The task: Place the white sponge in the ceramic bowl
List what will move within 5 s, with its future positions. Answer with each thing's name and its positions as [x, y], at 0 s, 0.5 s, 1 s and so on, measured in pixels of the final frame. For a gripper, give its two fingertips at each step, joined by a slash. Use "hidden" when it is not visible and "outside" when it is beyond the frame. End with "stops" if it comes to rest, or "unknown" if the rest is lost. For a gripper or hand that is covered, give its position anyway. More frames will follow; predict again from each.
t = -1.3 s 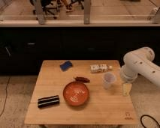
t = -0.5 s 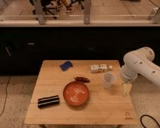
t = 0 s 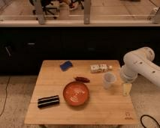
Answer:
robot gripper with yellow fingers: [126, 96]/[124, 93] [122, 93]/[120, 90] [118, 90]/[116, 87] [114, 87]/[112, 84] [110, 84]/[108, 81] [106, 81]/[104, 79] [101, 79]/[100, 76] [97, 76]/[96, 73] [93, 73]/[92, 70] [91, 72]/[89, 69] [89, 71]/[87, 69]

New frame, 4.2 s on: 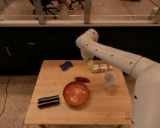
robot gripper with yellow fingers: [92, 72]/[90, 69] [90, 71]/[88, 69] [88, 71]/[86, 69] [86, 71]/[84, 68] [84, 70]/[82, 68] [82, 70]/[81, 68] [80, 70]/[79, 68] [79, 69]/[77, 67] [77, 69]/[75, 67] [75, 69]/[73, 67] [73, 68]/[71, 67]

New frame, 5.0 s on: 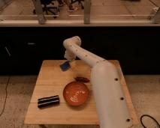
robot gripper with yellow fingers: [73, 68]/[71, 67] [72, 68]/[70, 66] [71, 68]/[69, 66] [70, 67]/[68, 66] [69, 67]/[67, 66] [68, 67]/[66, 65] [67, 67]/[66, 65] [66, 66]/[65, 65] [65, 66]/[64, 65] [64, 66]/[63, 64] [62, 66]/[62, 64]

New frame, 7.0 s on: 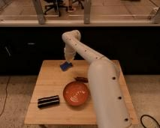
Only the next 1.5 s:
robot gripper with yellow fingers: [70, 64]/[68, 63] [73, 65]/[72, 64] [76, 67]/[75, 65] [78, 67]/[77, 66]

